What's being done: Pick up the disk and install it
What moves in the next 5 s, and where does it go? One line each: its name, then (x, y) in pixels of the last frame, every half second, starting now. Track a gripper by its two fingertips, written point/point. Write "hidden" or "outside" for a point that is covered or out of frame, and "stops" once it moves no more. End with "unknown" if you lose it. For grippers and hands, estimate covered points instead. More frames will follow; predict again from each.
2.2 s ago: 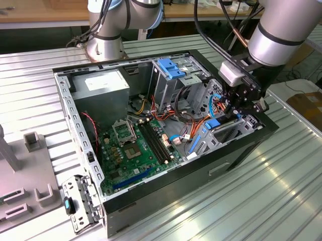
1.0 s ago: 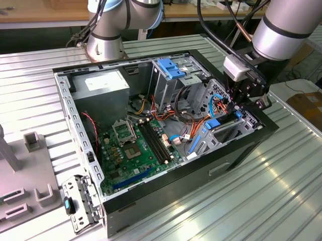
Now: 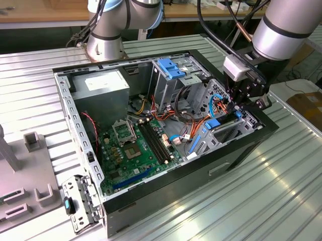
gripper: (233, 109)/(233, 109) (233, 108)/(233, 108) (235, 104)/(236, 104) (235, 102)/(235, 102) (233, 97)/(233, 98) (232, 97)/(232, 97) (229, 93)/(233, 97) (224, 89)/(232, 98) (225, 94)/(233, 103) (229, 101)/(230, 102) (229, 101)/(230, 103)

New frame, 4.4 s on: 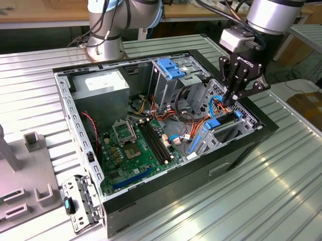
gripper: (228, 100)/(231, 103) (228, 101)/(230, 102) (230, 106)/(232, 108) (229, 109)/(231, 110) (229, 111)/(231, 112) (228, 110)/(229, 112) (228, 110)/(229, 112) (228, 111)/(229, 113) stops

